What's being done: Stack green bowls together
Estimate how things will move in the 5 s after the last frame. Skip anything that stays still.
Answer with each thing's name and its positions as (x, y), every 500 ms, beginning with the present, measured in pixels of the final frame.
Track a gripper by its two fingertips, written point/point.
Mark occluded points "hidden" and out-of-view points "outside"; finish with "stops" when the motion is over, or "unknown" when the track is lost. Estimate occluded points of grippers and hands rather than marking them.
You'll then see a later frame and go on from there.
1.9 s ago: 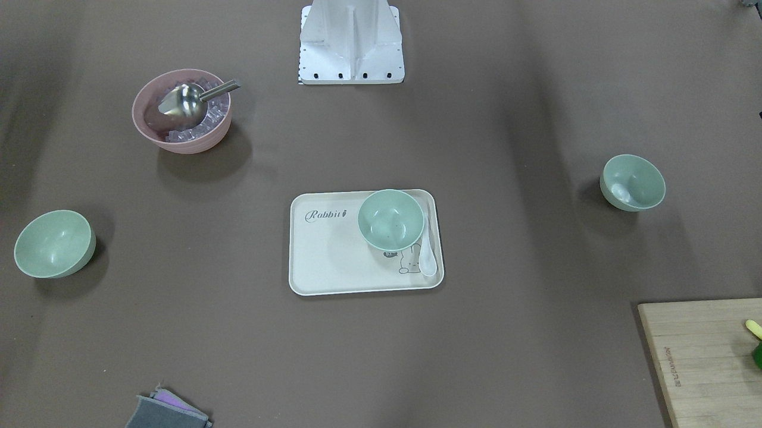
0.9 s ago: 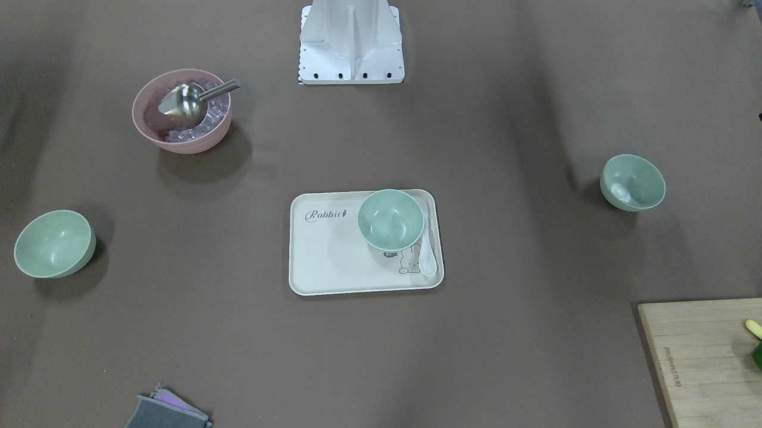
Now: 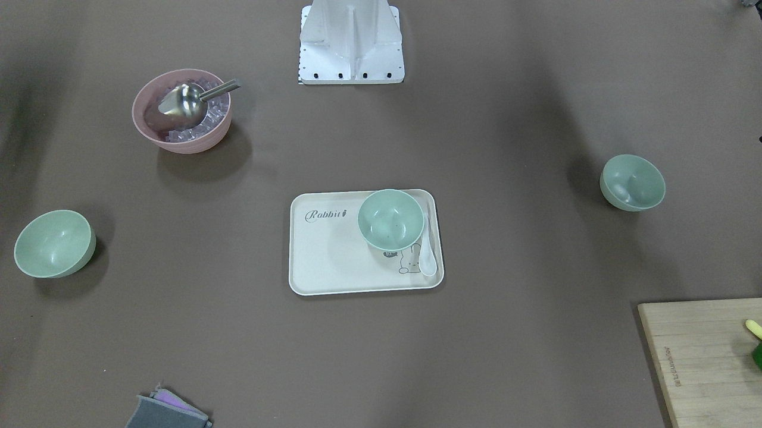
green bowl: (632, 183) (632, 183) (632, 183) (632, 183) (633, 183) (623, 182) (554, 184) (484, 186) (425, 192) (398, 208) (387, 216)
robot's left gripper: outside/(760, 144) (742, 175)/(705, 162) (698, 187)/(663, 179) (668, 190)/(652, 186) (661, 190)/(659, 189) (657, 189)/(655, 189) (633, 184)/(631, 183) (535, 195)/(533, 194) (453, 203)/(451, 203) (421, 220)/(419, 220) (420, 221)/(418, 221)

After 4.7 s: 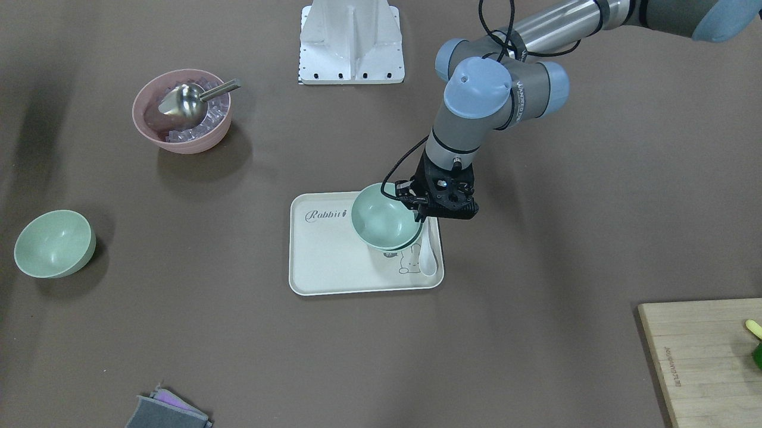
robot's left gripper: (420, 221)/(418, 221) (422, 221)/(420, 221) (424, 221)/(422, 221) (425, 221)/(423, 221) (424, 220)/(422, 220) (422, 222)/(420, 222) (421, 221)/(411, 220) (495, 206)/(451, 196) (623, 201)/(575, 185) (671, 196)/(621, 180) (672, 196)/(622, 180)
robot's right gripper: outside outside outside outside outside outside outside outside (12, 234)/outside (39, 241)/outside (34, 244)/(17, 245)

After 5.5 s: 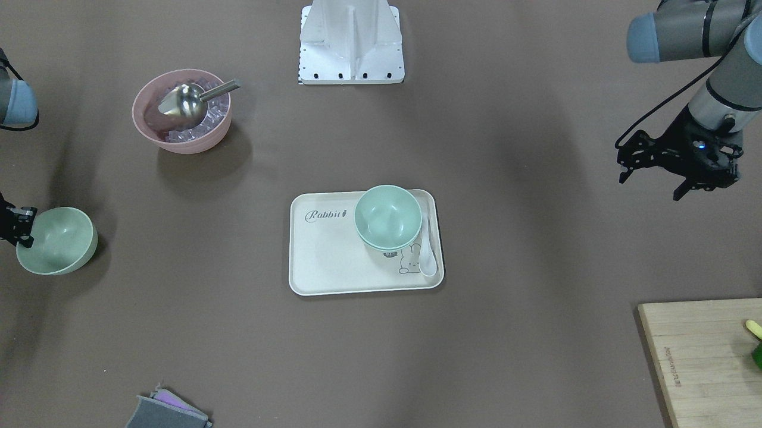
green bowl: (57, 241) (81, 248) (120, 247) (196, 224) (272, 200) (311, 201) (348, 203) (382, 205) (384, 208) stops
robot's left gripper: (672, 197)/(622, 181) (682, 199)/(631, 184) (732, 196)/(682, 185) outside outside outside stops
robot's right gripper: (33, 245)/(26, 246) (46, 253)/(42, 253) (76, 262)/(73, 262) (142, 227)/(139, 227) (242, 197)/(240, 197) (306, 191)/(303, 190) (344, 202)/(342, 201) (356, 194)/(354, 193) (362, 200)/(360, 199) stops

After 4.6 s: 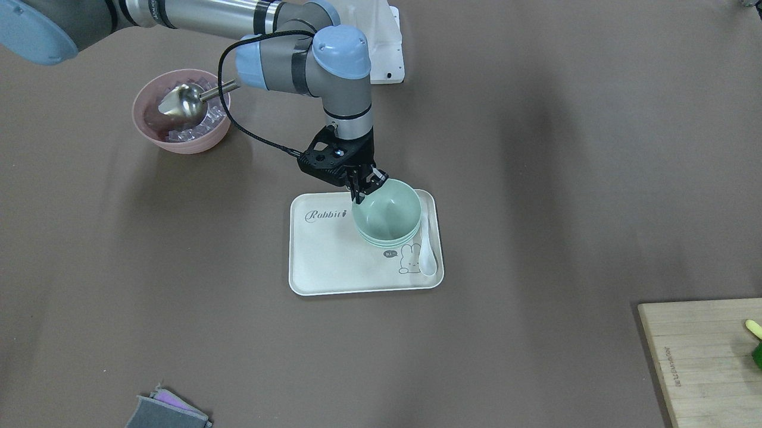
robot's right gripper: (360, 204)/(358, 203) (360, 204)/(358, 203) (370, 206)/(344, 199) (318, 211)/(272, 203) (169, 215)/(114, 213) outside outside outside outside outside outside

